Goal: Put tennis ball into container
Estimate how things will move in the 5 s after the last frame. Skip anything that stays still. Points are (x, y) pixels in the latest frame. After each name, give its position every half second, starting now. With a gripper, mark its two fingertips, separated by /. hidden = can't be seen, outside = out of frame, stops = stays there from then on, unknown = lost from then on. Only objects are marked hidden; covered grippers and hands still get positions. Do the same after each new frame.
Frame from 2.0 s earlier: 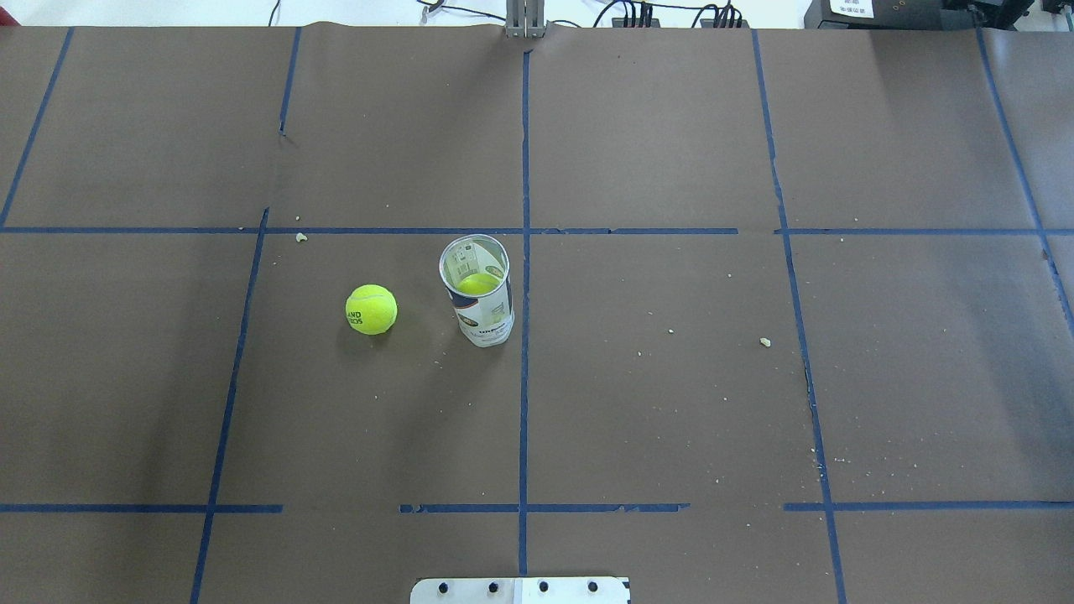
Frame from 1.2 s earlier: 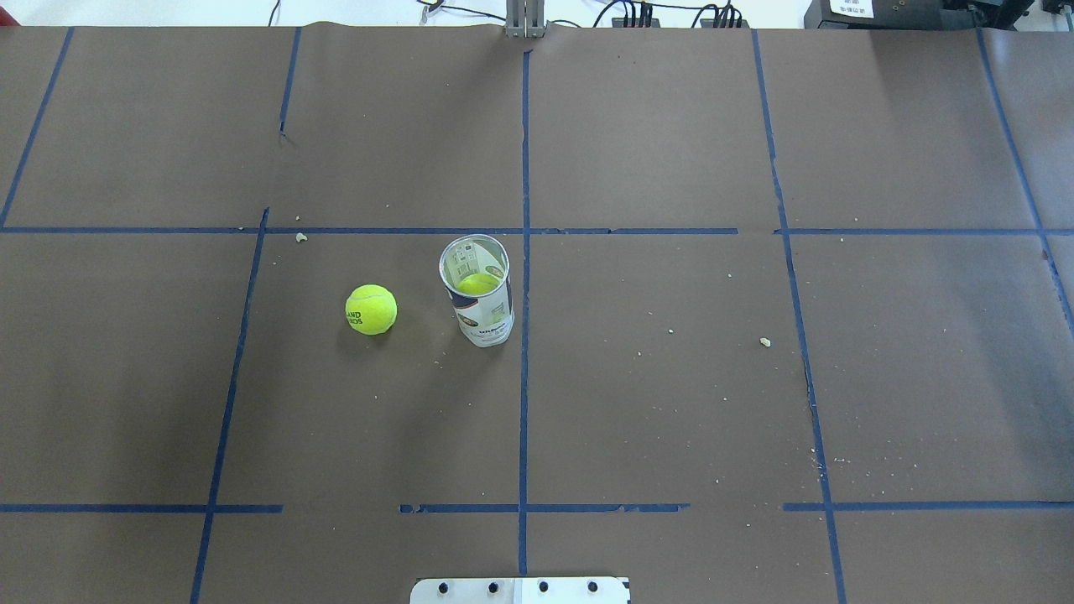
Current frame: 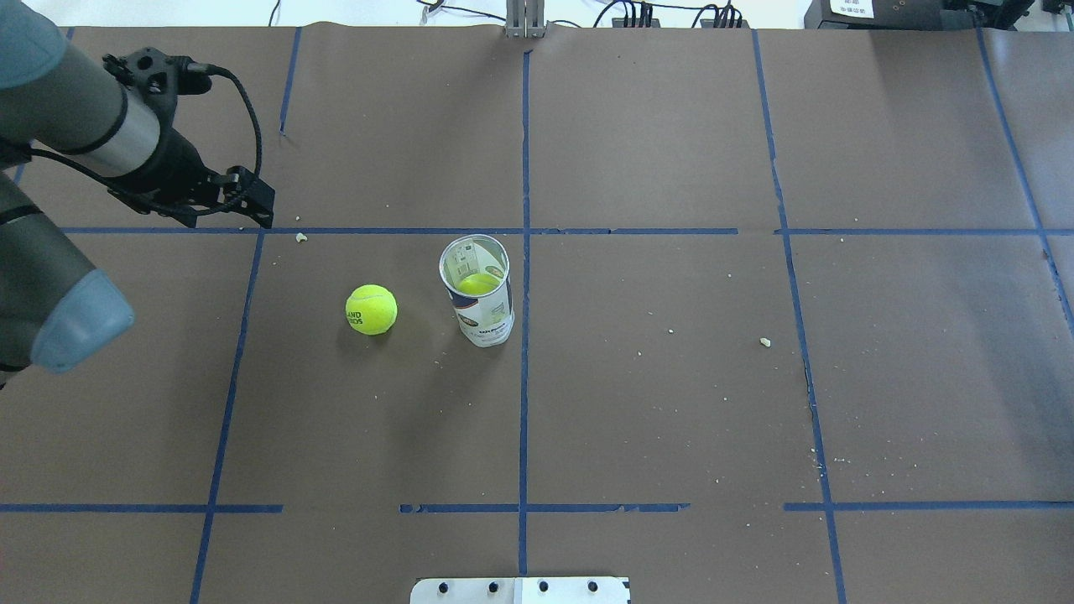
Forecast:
yellow tennis ball: (371, 309) (371, 309) (371, 309) (371, 309) (371, 309) (371, 309) (371, 309) (369, 305) (348, 282) (299, 234) (314, 202)
robot's left gripper: (197, 221)/(266, 223) (280, 281)/(347, 276) (320, 309)/(384, 303) (332, 312)/(394, 307) (333, 308)/(394, 303) (338, 305)/(398, 301) (342, 307)/(401, 303) (347, 311)/(400, 307) (336, 286)/(378, 282) (274, 235)/(326, 229) (268, 199)/(329, 189)

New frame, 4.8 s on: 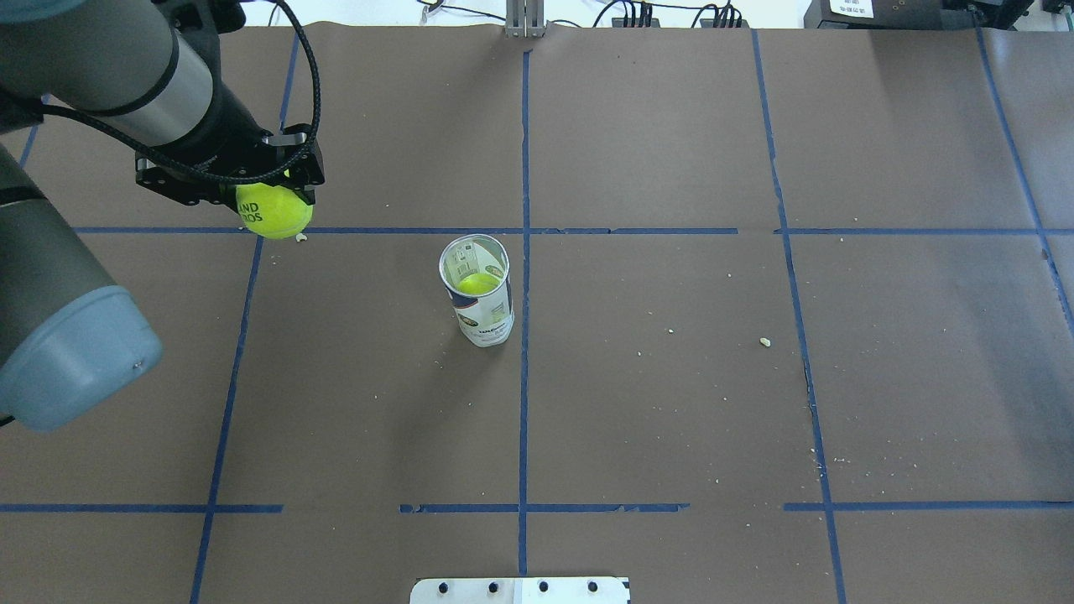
yellow tennis ball: (274, 201) (363, 203) (400, 218) (433, 234) (465, 250) (473, 263) (477, 272) stops
robot's left gripper: (251, 207)/(310, 198) (332, 206)/(391, 194) (416, 238)/(471, 226) (437, 250)/(491, 239) (442, 257)/(495, 245) (427, 256)/(508, 239) (419, 252)/(500, 236) (353, 222)/(437, 209) (189, 133)/(274, 137) outside/(40, 122) outside

